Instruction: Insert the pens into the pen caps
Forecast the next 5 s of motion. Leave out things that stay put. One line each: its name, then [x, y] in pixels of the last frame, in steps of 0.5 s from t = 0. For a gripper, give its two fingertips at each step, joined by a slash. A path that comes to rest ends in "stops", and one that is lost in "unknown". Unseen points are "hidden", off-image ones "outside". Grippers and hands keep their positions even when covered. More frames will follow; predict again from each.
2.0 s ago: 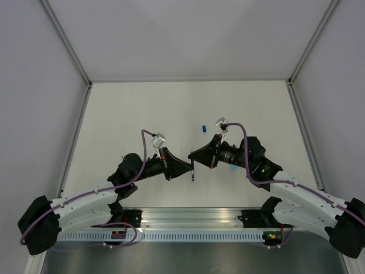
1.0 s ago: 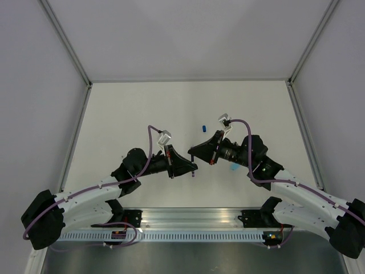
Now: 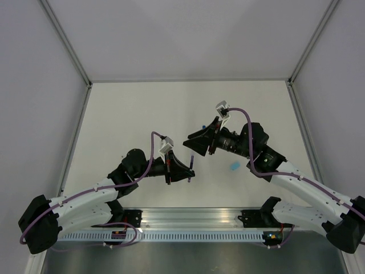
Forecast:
thin purple pen: [191, 168] [191, 168] [190, 168] [188, 169] [187, 170] [187, 175] [185, 179] [183, 182] [180, 185] [177, 181] [174, 167]
clear pen cap: [193, 153] [193, 153] [192, 153] [191, 154] [190, 155] [190, 161] [188, 165] [185, 169] [183, 172] [179, 169] [167, 153]
robot's left gripper: [195, 173]/[195, 173] [195, 173]/[195, 173] [195, 174]/[195, 174] [190, 172]/[190, 172] [190, 175]/[190, 175] [190, 179]/[190, 179] [188, 181]/[188, 181] [186, 184]/[186, 184] [181, 186]/[181, 186] [182, 181]/[182, 181] [178, 165]/[178, 165]
robot's right gripper: [184, 142]/[188, 136] [183, 144]/[187, 139] [184, 146]/[184, 146] [184, 146]/[184, 146] [184, 150]/[184, 150] [181, 155]/[181, 155] [181, 159]/[181, 159] [177, 164]/[177, 164] [176, 170]/[176, 170] [170, 166]/[171, 165] [161, 159]/[168, 150]

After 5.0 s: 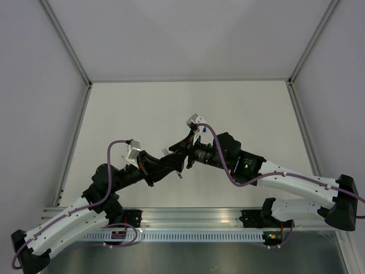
thin purple pen: [173, 166] [173, 166] [174, 164] [178, 161] [191, 152] [191, 157] [189, 155] stops
clear pen cap: [165, 152] [165, 152] [165, 151] [172, 147] [189, 136] hidden [186, 143] [186, 143] [186, 143] [186, 143] hidden
robot's left gripper: [177, 164]/[177, 164] [176, 164]/[176, 164] [176, 163]/[176, 163] [176, 161]/[178, 166] [163, 159]/[175, 165] [147, 154]/[163, 155] [144, 153]/[160, 154] [146, 155]/[163, 157] [146, 155]/[163, 157] [137, 155]/[154, 153] [111, 156]/[120, 158]
robot's right gripper: [161, 158]/[169, 148] [173, 167]/[180, 151] [174, 180]/[177, 171] [174, 171]/[174, 171] [190, 159]/[190, 159] [191, 162]/[192, 162] [192, 159]/[199, 159] [197, 122]/[208, 122] [201, 127]/[211, 125] [182, 134]/[191, 130] [141, 162]/[148, 154]

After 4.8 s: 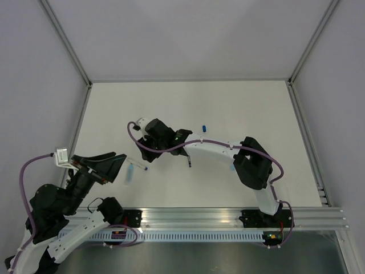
white marker pen: [135, 163] [135, 163] [135, 160] [158, 150] [167, 146] [167, 142] [168, 141] [168, 144] [169, 152] [173, 159] [174, 160]
robot's left gripper: [116, 152]/[125, 153] [110, 161]/[120, 162] [111, 161]/[121, 161] [132, 159]/[143, 157] [148, 155]/[159, 154] [166, 149]/[175, 148] [171, 145]/[175, 145] [174, 146]/[174, 146] [170, 155]/[170, 155] [177, 163]/[177, 163] [178, 165]/[178, 165]
robot's right gripper: [144, 157]/[151, 150] [139, 169]/[146, 161] [146, 164]/[146, 164] [167, 158]/[167, 158] [171, 148]/[171, 148] [176, 152]/[176, 152] [173, 156]/[173, 156] [171, 161]/[179, 155] [198, 127]/[209, 125] [199, 123]/[207, 122] [204, 128]/[210, 127]

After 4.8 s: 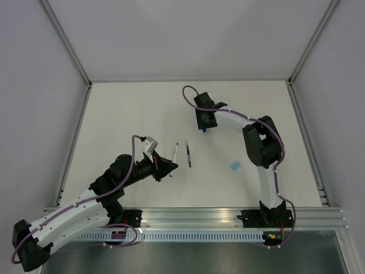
white marker pen: [174, 160] [175, 160] [176, 161] [178, 161] [182, 162] [183, 161] [182, 160] [182, 161] [182, 161] [183, 165] [183, 171]
dark blue marker cap: [204, 128] [205, 129] hidden hidden [182, 133] [184, 135] [184, 139] [184, 143] [185, 144] [185, 149] hidden
robot's left gripper: [177, 164]/[177, 164] [177, 164]/[177, 164] [176, 162]/[176, 162] [178, 164]/[178, 164] [186, 168]/[186, 168] [187, 166]/[187, 166] [186, 163]/[186, 163] [186, 163]/[186, 163] [185, 162]/[185, 162] [186, 170]/[186, 170] [186, 174]/[186, 174]
robot's right gripper: [202, 127]/[210, 126] [204, 128]/[209, 127] [206, 128]/[206, 128] [204, 121]/[204, 121] [183, 130]/[183, 130] [185, 133]/[185, 133] [184, 139]/[184, 139] [184, 142]/[184, 142] [181, 153]/[184, 148] [178, 144]/[186, 134] [170, 146]/[177, 136]

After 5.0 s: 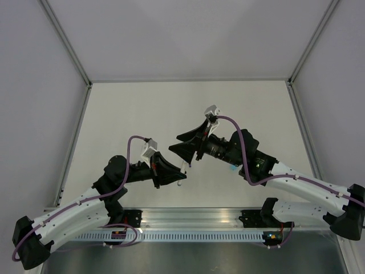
white marker pen: [183, 171] [183, 171] [183, 171] [183, 170] [182, 169] [184, 169] [182, 150] [179, 151] [174, 151] [175, 153] [184, 153]
dark blue marker cap: hidden hidden hidden hidden hidden hidden [183, 136] [179, 136] [172, 137] [172, 141] [181, 141]
robot's left gripper: [186, 174]/[186, 174] [186, 174]/[186, 174] [187, 174]/[187, 174] [187, 171]/[187, 171] [185, 169]/[185, 169] [186, 170]/[186, 170] [185, 153]/[185, 153] [183, 152]/[183, 152] [171, 153]/[171, 153] [173, 157]/[175, 156] [168, 153]/[176, 151]
robot's right gripper: [170, 146]/[177, 137] [169, 147]/[173, 140] [171, 152]/[172, 150] [174, 148]/[175, 147] [175, 147]/[177, 147] [181, 149]/[183, 149] [186, 153]/[197, 150] [217, 154]/[228, 152] [217, 157]/[229, 155] stops

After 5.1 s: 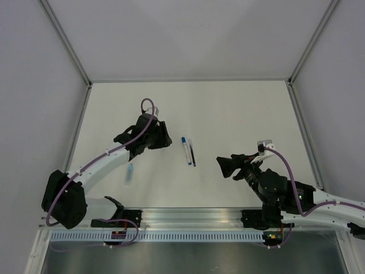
light blue highlighter: [129, 174] [129, 174] [129, 174] [131, 173] [138, 168] [144, 162] [146, 161] [153, 154] [160, 151] stops
robot's left gripper: [161, 143]/[170, 141] [128, 153]/[139, 152] [124, 169]/[134, 170] [129, 175]/[133, 175] [140, 165]/[143, 165] [141, 161]/[148, 161] [144, 161]/[145, 161] [156, 152]/[156, 152] [161, 150]/[162, 150] stops
robot's right gripper: [217, 157]/[231, 155] [205, 166]/[217, 160] [207, 164]/[220, 158] [207, 164]/[220, 158] [201, 165]/[214, 159] [199, 167]/[212, 160] [198, 168]/[210, 160] [180, 175]/[193, 166] [164, 170]/[175, 162] [155, 162]/[165, 154] [159, 159]/[164, 156]

